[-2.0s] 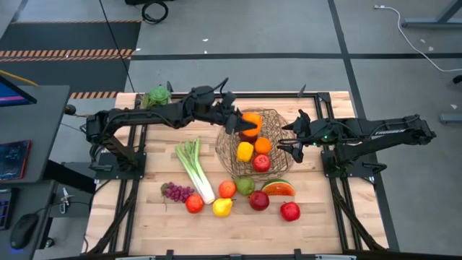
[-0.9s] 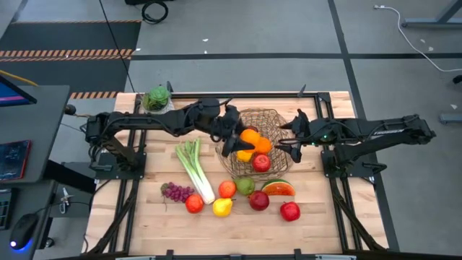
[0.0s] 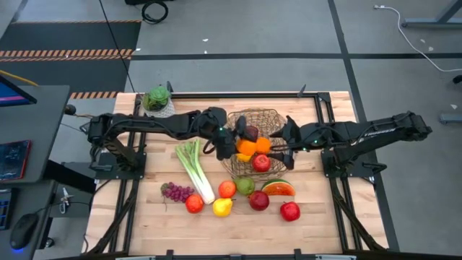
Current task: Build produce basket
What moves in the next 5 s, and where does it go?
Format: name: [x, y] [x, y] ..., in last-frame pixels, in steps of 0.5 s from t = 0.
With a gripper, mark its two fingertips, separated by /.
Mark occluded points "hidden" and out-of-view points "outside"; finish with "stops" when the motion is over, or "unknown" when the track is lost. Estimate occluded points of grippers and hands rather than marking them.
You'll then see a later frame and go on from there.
orange: [247, 145] [247, 146] [248, 145] [250, 143] [251, 143] [251, 142] [253, 140] [260, 138] [265, 139] [265, 143] [266, 144]
robot's left gripper: [256, 141]/[248, 151] [256, 146]/[248, 151] [258, 143]/[250, 149] [260, 143]/[252, 147] [260, 142]/[253, 147] [261, 143]/[252, 149] [262, 141]/[253, 148] [262, 136]/[253, 150] [253, 129]/[251, 149] [247, 130]/[246, 149] [245, 128]/[247, 146]
robot's right gripper: [267, 155]/[270, 137] [266, 157]/[268, 138] [256, 155]/[258, 135] [254, 153]/[256, 134] [249, 153]/[250, 133] [248, 150]/[248, 131] [248, 147]/[248, 131] [257, 143]/[260, 126] [260, 148]/[261, 130] [261, 151]/[261, 138] [261, 151]/[261, 141]

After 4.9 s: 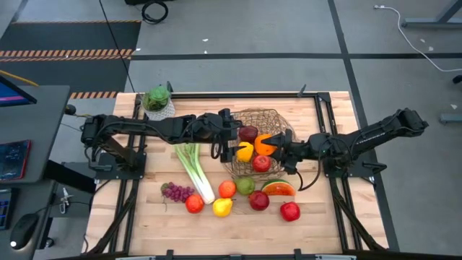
orange: [266, 144] [265, 144] [265, 154] [270, 162] [271, 163] [273, 171] [267, 159] [265, 149] [265, 141] [266, 133] [264, 131]
robot's left gripper: [245, 128]/[247, 146] [245, 128]/[246, 146] [244, 128]/[244, 147] [243, 128]/[243, 146] [243, 128]/[243, 146] [242, 128]/[243, 147] [241, 128]/[242, 147] [240, 125]/[241, 144] [224, 121]/[226, 140] [211, 122]/[215, 140] [208, 125]/[212, 143]
robot's right gripper: [261, 151]/[261, 141] [260, 151]/[262, 137] [261, 156]/[261, 141] [267, 162]/[262, 163] [269, 156]/[263, 164] [272, 169]/[263, 164] [267, 178]/[260, 160] [258, 153]/[258, 137] [252, 152]/[250, 136] [260, 143]/[263, 127] [263, 140]/[262, 124]

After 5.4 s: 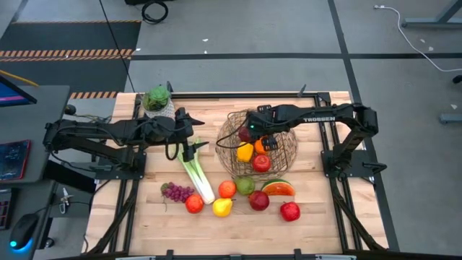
robot's left gripper: [206, 123]/[210, 142] [205, 124]/[209, 142] [204, 125]/[208, 142] [206, 125]/[211, 142] [211, 144]/[210, 162] [215, 168]/[210, 186] [217, 186]/[214, 204] [207, 196]/[206, 215] [200, 205]/[187, 220] [200, 207]/[184, 217] [201, 204]/[185, 211]
robot's right gripper: [263, 139]/[261, 123] [262, 139]/[261, 123] [266, 135]/[265, 118] [275, 146]/[274, 127] [273, 168]/[270, 149] [271, 184]/[270, 167] [272, 172]/[274, 153] [268, 166]/[271, 145] stops

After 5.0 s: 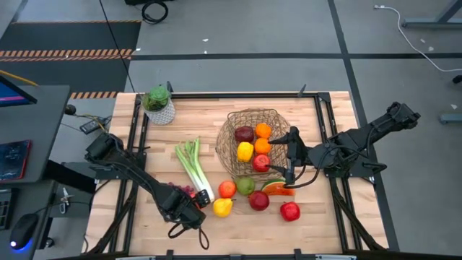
red tomato: [194, 204] [194, 204] [194, 204] [195, 202] [207, 191] [227, 183] [231, 174] [228, 167] [225, 160] [222, 152] [215, 146]
robot's left gripper: [201, 204]/[185, 211] [203, 198]/[188, 203] [202, 199]/[187, 203] [203, 196]/[190, 202] [212, 184]/[201, 195] [230, 175]/[225, 192] [233, 165]/[229, 182] [239, 149]/[235, 164] [235, 151]/[231, 166] [225, 145]/[223, 162] [227, 146]/[225, 163]
robot's right gripper: [266, 165]/[268, 143] [266, 166]/[268, 145] [266, 168]/[267, 146] [266, 167]/[268, 145] [266, 165]/[269, 143] [265, 170]/[267, 148] [274, 164]/[277, 143] [276, 162]/[280, 141] [278, 151]/[285, 130] [275, 145]/[283, 124] [268, 149]/[275, 128]

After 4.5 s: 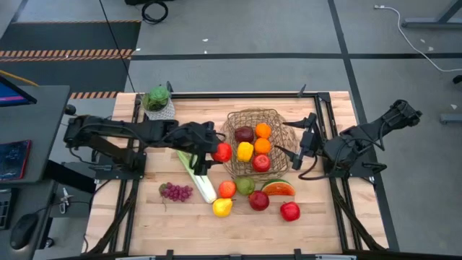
red tomato: [222, 152] [215, 146] [209, 140] [209, 130] [210, 134] [211, 135] [212, 143] [214, 148] [218, 154] [221, 163] [221, 167]
robot's left gripper: [225, 145]/[223, 162] [227, 146]/[225, 163] [218, 137]/[214, 151] [218, 132]/[213, 135] [218, 137]/[213, 136] [218, 135]/[216, 142] [218, 134]/[218, 152] [219, 136]/[220, 149] [224, 151]/[222, 153] [229, 163]/[224, 155] [229, 172]/[226, 161]
robot's right gripper: [275, 145]/[283, 124] [268, 149]/[275, 128] [269, 148]/[275, 127] [268, 147]/[275, 127] [267, 146]/[274, 125] [267, 147]/[274, 126] [267, 149]/[273, 128] stops

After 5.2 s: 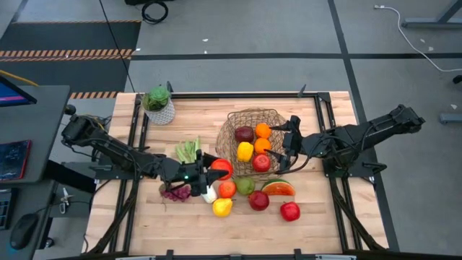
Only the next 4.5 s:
red tomato: [222, 169] [223, 160] [221, 139] [220, 135] [222, 135] [224, 136] [232, 139] [240, 142] [243, 142] [243, 144]
robot's left gripper: [229, 173]/[226, 162] [229, 159]/[227, 160] [221, 124]/[227, 138] [216, 119]/[225, 133] [223, 129]/[229, 145] [225, 129]/[231, 145] [233, 132]/[239, 149] [246, 131]/[243, 144] [249, 135]/[243, 142] [250, 138]/[243, 142]
robot's right gripper: [264, 149]/[269, 129] [264, 149]/[269, 129] [264, 149]/[269, 129] [264, 149]/[269, 129] [264, 150]/[268, 130] [264, 152]/[268, 131] [260, 156]/[262, 134] [255, 150]/[259, 130] [250, 153]/[254, 132] [245, 154]/[249, 133]

